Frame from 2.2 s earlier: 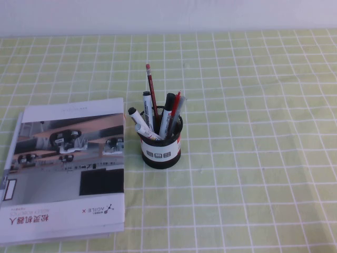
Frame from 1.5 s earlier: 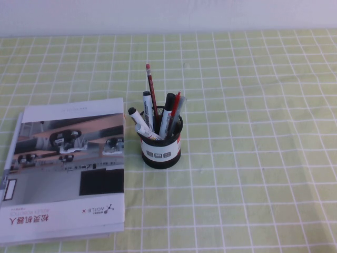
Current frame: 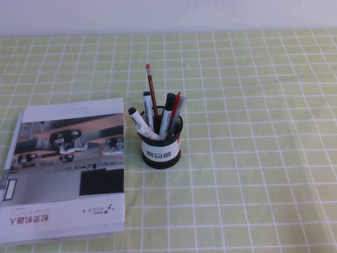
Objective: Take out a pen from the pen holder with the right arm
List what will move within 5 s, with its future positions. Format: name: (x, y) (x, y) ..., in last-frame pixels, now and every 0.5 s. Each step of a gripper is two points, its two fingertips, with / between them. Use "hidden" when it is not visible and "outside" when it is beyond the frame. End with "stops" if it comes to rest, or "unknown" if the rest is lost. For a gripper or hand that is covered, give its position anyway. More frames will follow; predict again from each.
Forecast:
black robot gripper: outside outside outside outside outside (173, 165)/(191, 142) (146, 151)/(164, 130) (132, 142)/(149, 123) (132, 139)/(145, 125) (133, 137)/(142, 127) (138, 129)/(143, 123)

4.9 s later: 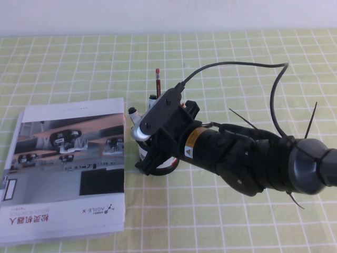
white paint marker: (153, 145) (171, 117) (188, 89) (219, 88) (243, 126) (241, 151) (249, 157) (251, 160) (248, 162) stops
black robot gripper: (134, 136)/(140, 130) (154, 103)/(157, 96) (173, 70)/(173, 62) (207, 66)/(205, 56) (231, 102)/(233, 94) (227, 127)/(237, 124) (237, 135)/(249, 132) (238, 138)/(250, 137) (235, 140)/(252, 139) (242, 129)/(259, 129) (277, 103)/(293, 99)

